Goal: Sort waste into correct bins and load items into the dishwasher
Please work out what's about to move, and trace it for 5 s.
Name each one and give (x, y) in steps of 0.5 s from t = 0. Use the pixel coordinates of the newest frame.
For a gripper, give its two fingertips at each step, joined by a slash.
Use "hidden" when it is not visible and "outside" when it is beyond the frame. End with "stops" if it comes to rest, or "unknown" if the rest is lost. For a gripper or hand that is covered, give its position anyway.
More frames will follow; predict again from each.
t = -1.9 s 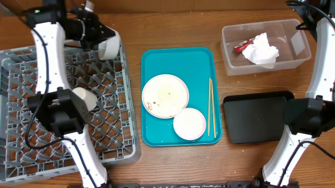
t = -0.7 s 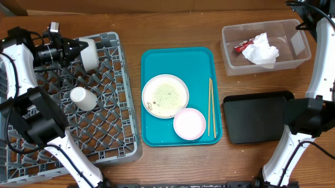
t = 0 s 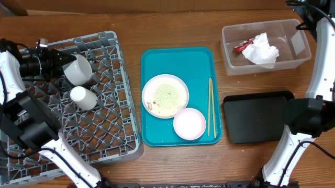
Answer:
white bowl: (77, 70) (73, 74) (71, 76) (71, 76) (71, 76) (72, 76) (73, 76) (77, 76) (81, 77) stops
robot's left gripper: (74, 65)/(76, 59) (38, 76)/(45, 64) (52, 67)/(52, 67) (89, 53)/(89, 53) (113, 60)/(113, 60) (117, 64)/(117, 64) (120, 63)/(120, 63) (132, 63)/(132, 63) (135, 55)/(135, 55) (132, 49)/(132, 49) (125, 43)/(133, 42)

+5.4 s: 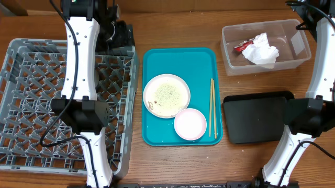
pink bowl: (190, 124) (190, 124) (190, 124) (190, 124) (190, 124) (189, 121) (192, 107) (179, 85) (99, 71) (57, 85) (57, 88)
robot's left gripper: (114, 51)/(136, 46) (128, 50)/(153, 47) (180, 95)/(202, 104) (194, 121)/(211, 138) (192, 124)/(205, 138) (194, 131)/(198, 136) (203, 127)/(203, 127) (198, 85)/(198, 85) (115, 60)/(115, 60) (74, 71)/(74, 71) (65, 76)/(65, 76)

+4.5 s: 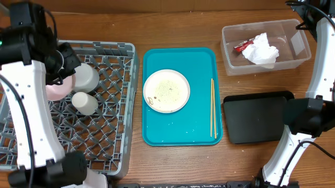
pink bowl: (57, 85) (57, 88) (61, 93) (56, 90) (51, 90) (53, 91) (55, 91) (55, 93) (55, 96) (51, 107) (47, 115)
robot's left gripper: (74, 71)/(74, 71) (65, 76)/(65, 76) (63, 85)/(63, 85) (56, 83)/(56, 83) (52, 85)/(52, 85) (55, 87)/(55, 87) (57, 88)/(57, 88) (53, 91)/(53, 90) (50, 104)/(52, 91) (29, 123)/(34, 105) (21, 115)/(21, 114)

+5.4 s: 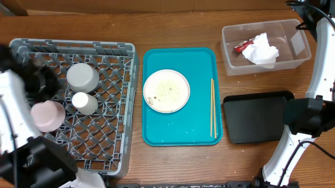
robot's left gripper: (66, 87)/(66, 87) (116, 56)/(121, 55) (77, 60)/(104, 51) (70, 63)/(96, 50) (77, 63)/(100, 48) (78, 63)/(100, 48) (80, 64)/(100, 46) (81, 64)/(100, 46) (92, 61)/(111, 43) (88, 61)/(107, 43) (86, 62)/(106, 44)
robot's right gripper: (303, 9)/(321, 32) (303, 9)/(321, 32) (303, 9)/(321, 32) outside/(297, 23) (207, 27)/(229, 37) (184, 33)/(209, 37) (180, 35)/(206, 38) (185, 60)/(205, 61) (175, 59)/(198, 60) (168, 74)/(183, 73) (179, 81)/(180, 81)

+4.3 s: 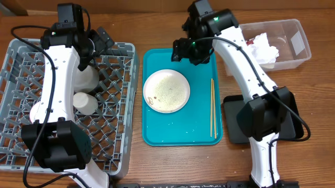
white plate with crumbs: (166, 91) (166, 91) (166, 91) (166, 91) (175, 86) (184, 82) (184, 82) (184, 82) (184, 83) stops
robot's left gripper: (90, 61)/(109, 43) (86, 62)/(106, 44) (86, 63)/(106, 45) (86, 63)/(106, 46) (86, 64)/(106, 46) (85, 64)/(105, 46) stops
robot's right gripper: (172, 62)/(189, 62) (174, 85)/(178, 84) (182, 76)/(182, 76) (186, 83)/(186, 83) (196, 80)/(196, 80) (192, 66)/(198, 67) (154, 86)/(172, 80) (160, 100)/(173, 93) (166, 104)/(173, 100) (167, 102)/(168, 101) (167, 98)/(167, 98)

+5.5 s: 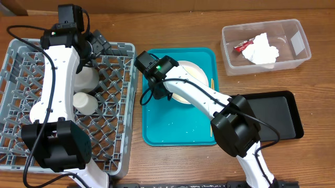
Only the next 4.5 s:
white plate with crumbs: (185, 82) (185, 80) (186, 79) (186, 81) (188, 83) (192, 82) (193, 81) (200, 76) (225, 77) (246, 78)
robot's right gripper: (168, 89)/(168, 89) (167, 85)/(167, 85) (168, 85)/(168, 85) (167, 90)/(167, 90) (170, 91)/(170, 91) (171, 92)/(171, 92) (173, 91)/(173, 91) (179, 85)/(179, 85) (200, 79)/(200, 79) (222, 71)/(222, 71)

